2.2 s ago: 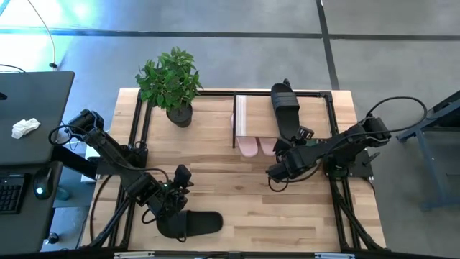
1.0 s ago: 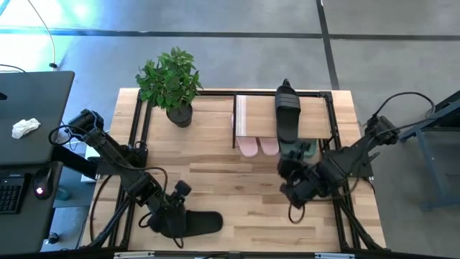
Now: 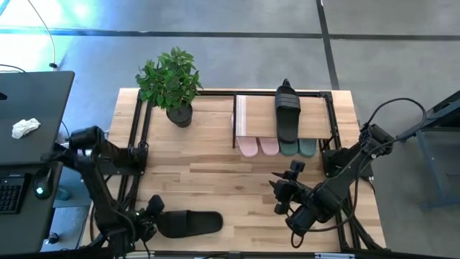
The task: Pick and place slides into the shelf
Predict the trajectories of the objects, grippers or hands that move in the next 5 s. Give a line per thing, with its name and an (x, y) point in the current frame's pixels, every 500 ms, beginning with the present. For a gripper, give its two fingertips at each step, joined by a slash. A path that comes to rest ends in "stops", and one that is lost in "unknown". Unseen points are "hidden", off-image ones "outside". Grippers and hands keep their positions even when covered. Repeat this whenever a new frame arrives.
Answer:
black slide sandal: (189, 224) (190, 224) (195, 224) (197, 224) (200, 222) (208, 214) (215, 208) stops
robot's left gripper: (164, 215)/(160, 221) (174, 214)/(171, 218) (180, 213)/(178, 217) (186, 212)/(183, 216) (187, 212)/(187, 213) (195, 196)/(195, 197) (203, 183)/(203, 183) (205, 188)/(205, 188) (205, 190)/(205, 190) (205, 192)/(205, 192) (205, 195)/(202, 201)
robot's right gripper: (270, 181)/(272, 174) (268, 177)/(271, 170) (267, 177)/(270, 170) (267, 177)/(270, 170) (266, 178)/(269, 171) (257, 190)/(259, 183) (259, 215)/(257, 209) (254, 215)/(252, 209) (253, 218)/(250, 211) (246, 219)/(245, 215) (245, 217)/(245, 215)

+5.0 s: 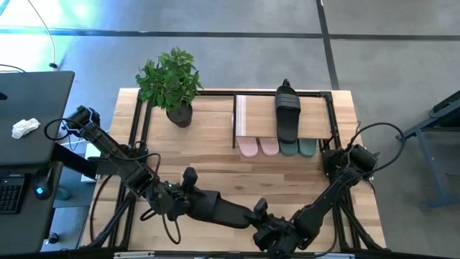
black slide sandal: (218, 209) (232, 196) (241, 168) (247, 142) (252, 117) (256, 111) (257, 109) (252, 112) (249, 114) stops
robot's left gripper: (205, 195)/(202, 201) (198, 191)/(192, 201) (187, 197)/(182, 205) (188, 196)/(183, 203) (190, 195)/(186, 201) stops
robot's right gripper: (245, 217)/(245, 215) (256, 211)/(256, 209) (262, 190)/(263, 189) (259, 155)/(260, 154) (260, 138)/(261, 136) (261, 130)/(262, 129) (263, 130)/(264, 128) (255, 137)/(256, 133) (248, 145)/(252, 135) (249, 152)/(252, 141) (268, 155)/(272, 144)

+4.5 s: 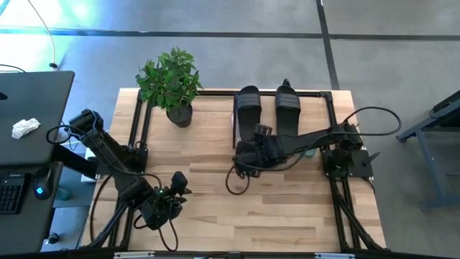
black slide sandal: (287, 114) (287, 114) (287, 114) (287, 114) (287, 113) (287, 113) (284, 114) (278, 115) (274, 115) stops
robot's right gripper: (249, 152)/(252, 141) (268, 155)/(272, 144) (290, 152)/(293, 142) (286, 147)/(289, 138) (284, 143)/(288, 134) (283, 141)/(285, 135) (282, 140)/(282, 139) (276, 142)/(276, 142) (272, 142)/(272, 141) (271, 145)/(272, 141) (270, 147)/(272, 138)

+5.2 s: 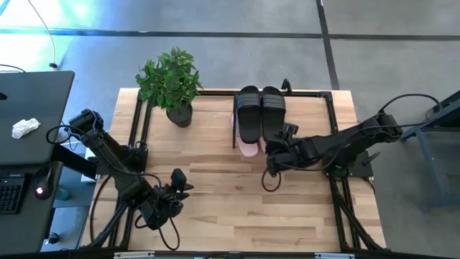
robot's left gripper: (193, 188)/(190, 194) (194, 187)/(191, 194) (197, 193)/(194, 200) (217, 206)/(214, 210) (182, 139)/(182, 140) (137, 116)/(137, 117) (123, 115)/(123, 115) (136, 122)/(136, 122) (162, 140)/(162, 140) (172, 146)/(172, 146) (179, 156)/(179, 156)
robot's right gripper: (271, 145)/(274, 136) (279, 158)/(282, 149) (282, 194)/(282, 194) (253, 195)/(253, 195) (275, 142)/(275, 142) (321, 124)/(321, 124) (328, 129)/(328, 129) (326, 133)/(326, 133) (315, 141)/(315, 141) (306, 144)/(306, 144) (291, 151)/(291, 151)

